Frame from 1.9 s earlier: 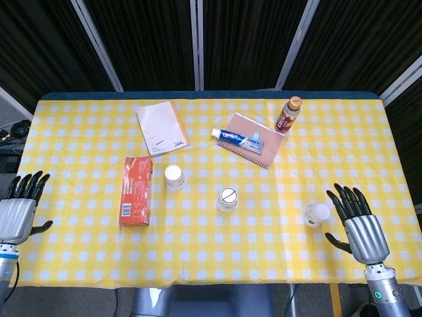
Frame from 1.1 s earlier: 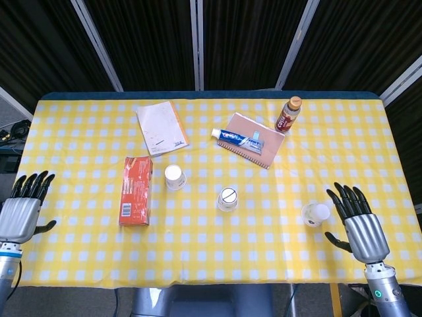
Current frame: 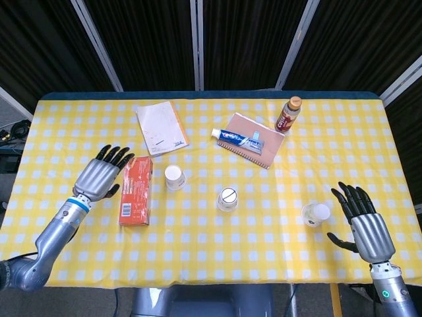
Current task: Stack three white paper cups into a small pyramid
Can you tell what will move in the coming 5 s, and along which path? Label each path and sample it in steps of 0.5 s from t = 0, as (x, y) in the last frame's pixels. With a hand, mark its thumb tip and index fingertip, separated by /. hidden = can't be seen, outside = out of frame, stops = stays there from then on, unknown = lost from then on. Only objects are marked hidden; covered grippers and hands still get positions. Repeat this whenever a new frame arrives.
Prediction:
white paper cup: (175, 177) (175, 177) (175, 177) (175, 177) (174, 181) (179, 188) (195, 195) (209, 199) stops
left robot hand: (118, 186)/(134, 155) (142, 186)/(158, 162) (154, 184)/(170, 156) (161, 185)/(177, 159) (164, 188)/(179, 164) (168, 194)/(182, 172) (184, 200)/(198, 179) (198, 204)/(213, 183) (196, 206)/(216, 176) (136, 202)/(145, 165) (88, 214)/(89, 174)
right robot hand: (328, 234)/(332, 190) (331, 234)/(336, 189) (332, 234)/(338, 188) (332, 234)/(338, 189) (332, 235)/(338, 189) (329, 238)/(333, 192) (330, 237)/(335, 192) (332, 236)/(340, 190) (332, 236)/(339, 191) (331, 236)/(336, 191) (321, 237)/(321, 193)

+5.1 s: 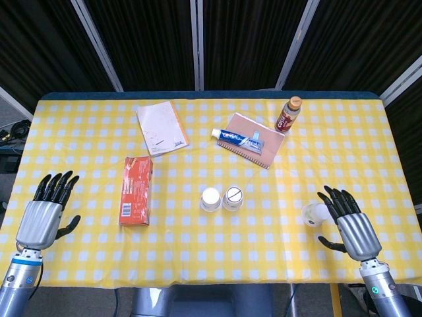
white paper cup: (315, 214) (315, 214) (315, 214) (316, 213) (310, 212) (272, 201) (233, 194) (216, 190) (220, 193) stops
left robot hand: (79, 217)/(78, 176) (73, 216)/(71, 176) (74, 216)/(72, 176) (72, 215)/(70, 175) (71, 215)/(69, 175) (71, 216)/(69, 175) (71, 216)/(68, 175) (70, 215)/(67, 174) (70, 215)/(66, 174) (68, 215)/(64, 173) (66, 218)/(62, 173)
right robot hand: (319, 238)/(318, 193) (313, 229)/(308, 191) (322, 223)/(317, 195) (322, 225)/(318, 199) (317, 221)/(315, 201) (280, 212)/(275, 190) (242, 204)/(234, 182) (224, 199)/(218, 178) (229, 202)/(221, 179) (232, 203)/(219, 172) (264, 205)/(255, 166)

